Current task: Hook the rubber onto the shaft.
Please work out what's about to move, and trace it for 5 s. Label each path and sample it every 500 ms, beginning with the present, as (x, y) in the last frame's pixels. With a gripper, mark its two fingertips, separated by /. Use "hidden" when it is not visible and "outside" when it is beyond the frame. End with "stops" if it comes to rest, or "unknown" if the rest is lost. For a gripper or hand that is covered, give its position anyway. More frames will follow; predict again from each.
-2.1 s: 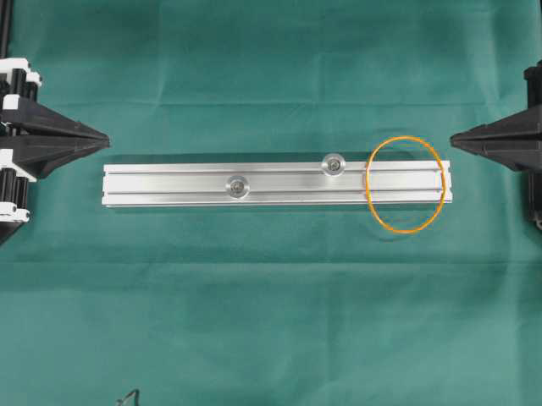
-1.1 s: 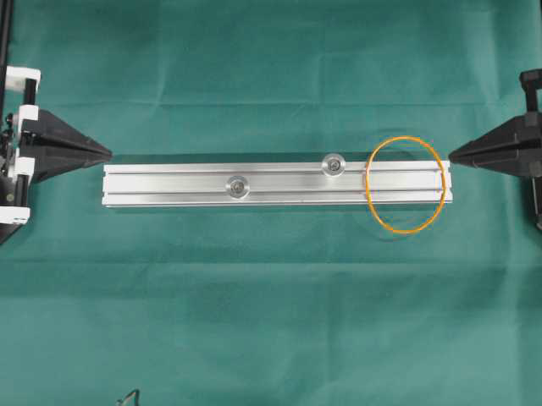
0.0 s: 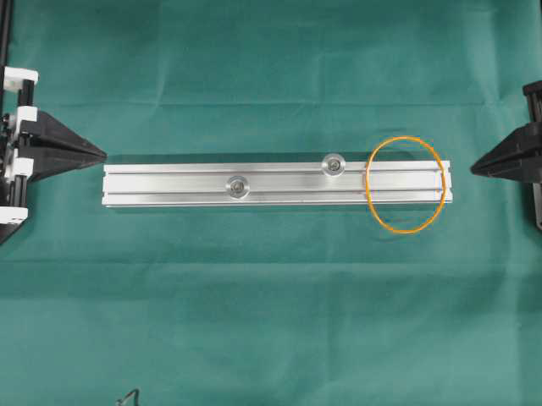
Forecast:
robot's right gripper: (476, 174)/(476, 173) (518, 176)/(518, 174) (518, 173)/(518, 171) (517, 202)/(517, 143) (517, 201)/(516, 141) (516, 201)/(516, 141) (484, 200)/(484, 139) (441, 200)/(442, 138) (439, 201)/(439, 139) (439, 201)/(439, 139) (431, 221)/(430, 162)

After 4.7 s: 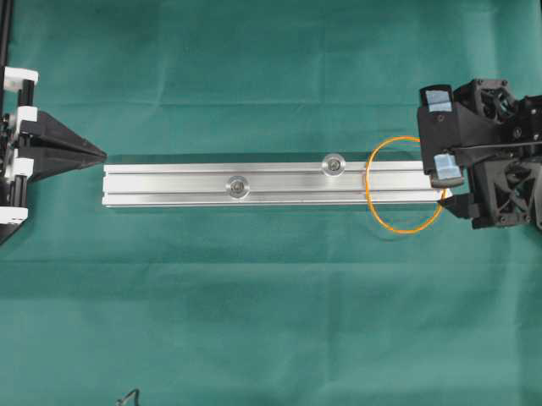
orange rubber band: (406, 184) (406, 184) (406, 184) (406, 184) (405, 187) (403, 189) (402, 191) (408, 192) (414, 193) (423, 179) (430, 161)
robot's right gripper: (438, 205)/(439, 144) (426, 233)/(423, 175) (417, 257)/(412, 202) (409, 269)/(405, 216) (408, 271)/(405, 219) (405, 270)/(403, 220) (405, 247)/(405, 243) (405, 246)/(405, 242) (418, 244)/(418, 240) (436, 228)/(436, 223) (452, 204)/(452, 199)

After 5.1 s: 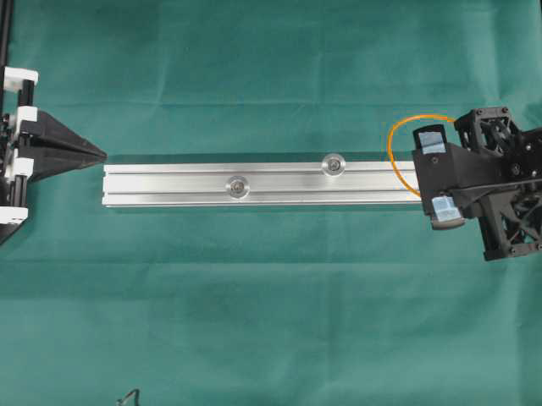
orange rubber band: (431, 158) (431, 160) (421, 164) (408, 168) (378, 169) (353, 169) (344, 170) (338, 172) (335, 176) (332, 180) (331, 187)
robot's right gripper: (452, 204)/(452, 199) (452, 203)/(452, 199) (441, 206)/(441, 201) (422, 210)/(422, 205) (389, 210)/(389, 205) (363, 209)/(363, 205) (351, 210)/(351, 205) (346, 211)/(346, 206) (345, 212)/(344, 207) (344, 215)/(344, 210) (342, 228)/(342, 223)

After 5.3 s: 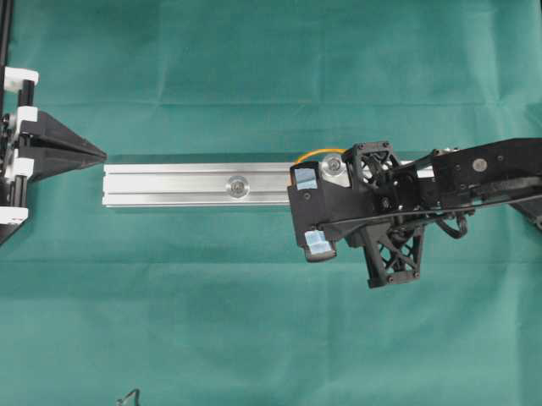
orange rubber band: (331, 193) (332, 200) (338, 208) (338, 209) (335, 209) (328, 210) (323, 207) (314, 200) (303, 193) (297, 180) (297, 177)
robot's right gripper: (343, 233)/(342, 228) (342, 244)/(342, 240) (344, 262)/(343, 258) (344, 266)/(344, 261) (334, 268)/(336, 264) (314, 272)/(316, 268) (307, 266)/(309, 263) (287, 251)/(290, 248) (264, 234)/(267, 231) (259, 215)/(262, 212) (259, 212)/(262, 209)

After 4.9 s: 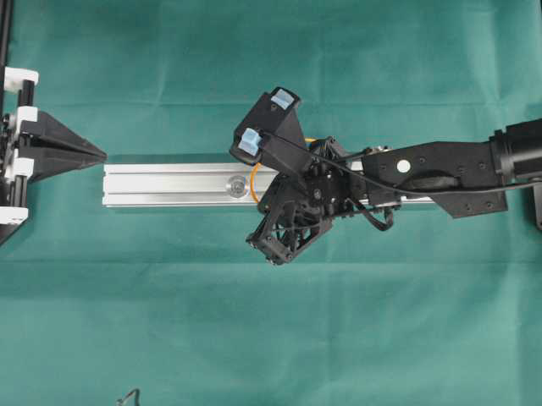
orange rubber band: (297, 178) (295, 174) (291, 174) (286, 173) (282, 172) (281, 173) (281, 173) (281, 174) (283, 177) stops
robot's right gripper: (258, 212)/(261, 209) (250, 206)/(252, 203) (238, 204)/(241, 201) (227, 198)/(230, 195) (218, 195)/(222, 193) (219, 198)/(223, 196) (217, 199)/(221, 197) (217, 200)/(220, 199) (226, 211)/(230, 209) (245, 212)/(248, 210) (259, 210)/(263, 208)

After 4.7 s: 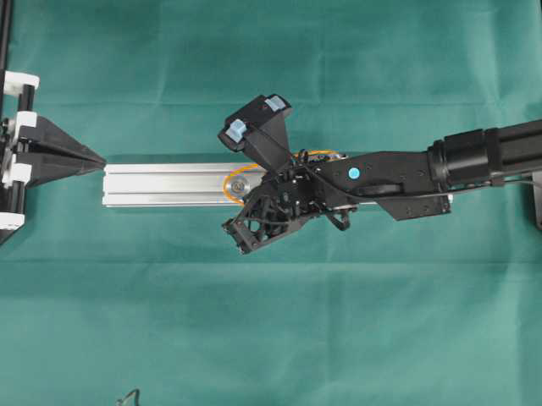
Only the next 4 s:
robot's right gripper: (252, 211)/(255, 209) (261, 210)/(265, 208) (269, 209)/(272, 207) (271, 208)/(274, 206) (270, 208)/(274, 206) (258, 215)/(296, 191) (258, 205)/(295, 180) (277, 179)/(317, 152) (292, 168)/(331, 140)

